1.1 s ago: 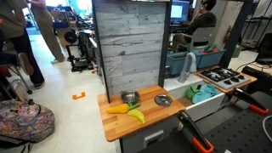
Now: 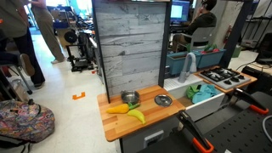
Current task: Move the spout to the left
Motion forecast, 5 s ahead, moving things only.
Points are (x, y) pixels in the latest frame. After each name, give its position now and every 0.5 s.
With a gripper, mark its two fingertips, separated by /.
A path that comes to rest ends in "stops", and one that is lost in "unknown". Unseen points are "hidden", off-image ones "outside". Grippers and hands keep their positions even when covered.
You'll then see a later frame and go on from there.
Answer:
gripper: outside outside (245, 19)/(233, 11) (217, 45)/(204, 40) (205, 58)/(192, 54) (205, 59)/(192, 56) (200, 61)/(191, 60) (196, 62)/(193, 61) (192, 61)/(189, 61) (186, 60)/(183, 59) (182, 59)/(179, 58)

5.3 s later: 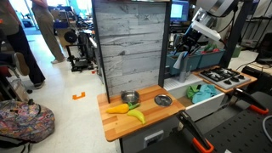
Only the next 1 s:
gripper: (183, 59)/(175, 55) (185, 53)/(172, 46) (198, 57)/(183, 52)

